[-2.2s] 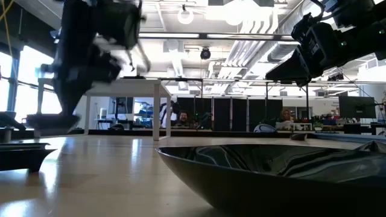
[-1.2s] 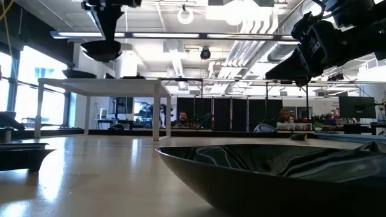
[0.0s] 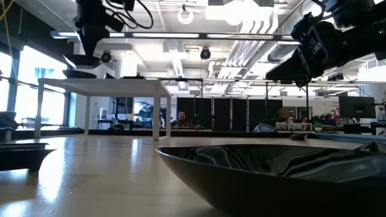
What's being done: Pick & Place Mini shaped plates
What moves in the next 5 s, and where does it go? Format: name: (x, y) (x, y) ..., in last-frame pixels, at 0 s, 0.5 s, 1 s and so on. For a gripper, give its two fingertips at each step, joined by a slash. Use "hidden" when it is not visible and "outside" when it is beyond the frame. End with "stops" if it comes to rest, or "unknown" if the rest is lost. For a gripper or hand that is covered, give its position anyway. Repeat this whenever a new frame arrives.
black oval mini plate: (82, 61) (77, 67) (80, 70) (80, 72) stops
robot's left gripper: (89, 59)/(89, 59) (82, 65)/(82, 65) (85, 69)/(85, 69) (85, 68)/(86, 70) (90, 60)/(91, 62) (96, 59)/(97, 59) (149, 40)/(149, 40) (154, 22)/(154, 22) (154, 18)/(154, 18) stops
robot's right gripper: (266, 77)/(266, 77) (266, 77)/(266, 77) (266, 77)/(266, 77) (266, 77)/(266, 77) (266, 77)/(266, 77) (265, 78)/(265, 78) (265, 80)/(266, 82) (283, 108)/(289, 110) (307, 124)/(314, 125) (307, 139)/(313, 140) (302, 133)/(302, 133)

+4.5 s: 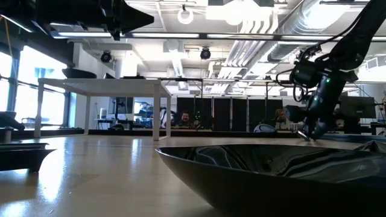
black teardrop mini dish: (303, 136) (295, 137) (294, 137) (294, 137) (289, 136) (274, 125) (230, 104) (169, 125) (144, 140) stops
robot's left gripper: (154, 18)/(154, 18) (154, 19)/(154, 19) (154, 20)/(154, 20) (153, 30)/(153, 30) (153, 30)/(153, 30) (153, 32)/(153, 32) (152, 36)/(152, 36) (152, 43)/(152, 43) (152, 51)/(152, 51) (146, 46)/(146, 46) (144, 52)/(144, 52)
robot's right gripper: (307, 139)/(313, 140) (302, 133)/(302, 133) (301, 132)/(305, 132) (299, 133)/(303, 133) (297, 138)/(298, 138) (283, 126)/(283, 126) (233, 104)/(233, 104) (174, 130)/(174, 130) (152, 140)/(156, 143) (168, 135)/(172, 136) (153, 134)/(153, 134)

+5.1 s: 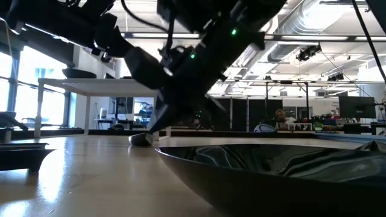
black teardrop mini dish: (141, 140) (141, 140) (141, 140) (143, 140) (146, 140) (147, 140) (148, 140) (151, 141) (158, 141) (148, 140) (129, 96)
robot's left gripper: (143, 54)/(143, 54) (142, 62)/(142, 62) (131, 90)/(131, 90) (119, 115)/(131, 112) (125, 136)/(138, 134) (131, 137)/(133, 137) (136, 136)/(141, 134) (140, 138)/(145, 137) (148, 143)/(155, 141) (146, 144)/(146, 144) (121, 94)/(122, 94)
robot's right gripper: (150, 128)/(150, 128) (182, 89)/(182, 89) (243, 82)/(243, 82) (269, 89)/(269, 89) (274, 81)/(274, 81) stops

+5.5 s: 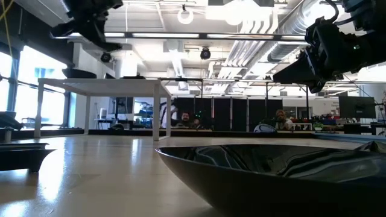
black teardrop mini dish: (109, 46) (110, 56) (112, 71) (113, 76) stops
robot's left gripper: (106, 53)/(106, 53) (109, 62)/(109, 62) (107, 74)/(107, 74) (108, 83)/(108, 83) (108, 78)/(111, 78) (111, 74)/(116, 73) (124, 76)/(125, 76) (122, 80)/(123, 80) (114, 78)/(114, 78) (119, 77)/(119, 77) (119, 80)/(119, 80)

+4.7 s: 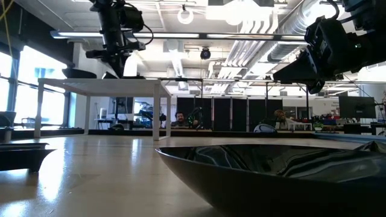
robot's left gripper: (121, 78)/(121, 78) (118, 80)/(118, 80) (109, 80)/(109, 80) (107, 78)/(107, 78) (122, 62)/(122, 62) (158, 44)/(158, 44) (156, 47)/(156, 47) (117, 56)/(114, 52) (79, 93)/(64, 85) (53, 137)/(32, 134) (52, 144)/(30, 142)
robot's right gripper: (273, 77)/(273, 77) (273, 77)/(273, 77) (273, 77)/(273, 77) (273, 77)/(273, 77) (273, 77)/(273, 77) (274, 77)/(274, 77) (272, 78)/(272, 78) (274, 84)/(274, 84) (275, 85)/(275, 85) (281, 81)/(281, 81) (281, 78)/(281, 78)

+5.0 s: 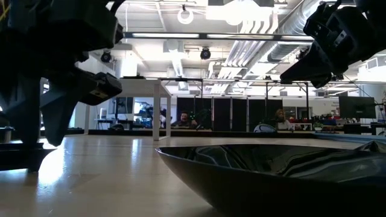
black footed rectangular mini plate: (19, 157) (21, 156) (21, 156) (17, 149) (13, 142) (46, 140) (74, 138) (82, 139) (90, 139) (95, 139) (95, 139)
robot's left gripper: (52, 144)/(30, 142) (51, 153)/(30, 153) (57, 128)/(47, 126) (3, 144)/outside (8, 156)/outside (9, 150)/(9, 150) (88, 134)/(88, 134) (102, 126)/(100, 128) (95, 117)/(87, 119) (105, 124)/(100, 128) (94, 136)/(89, 139)

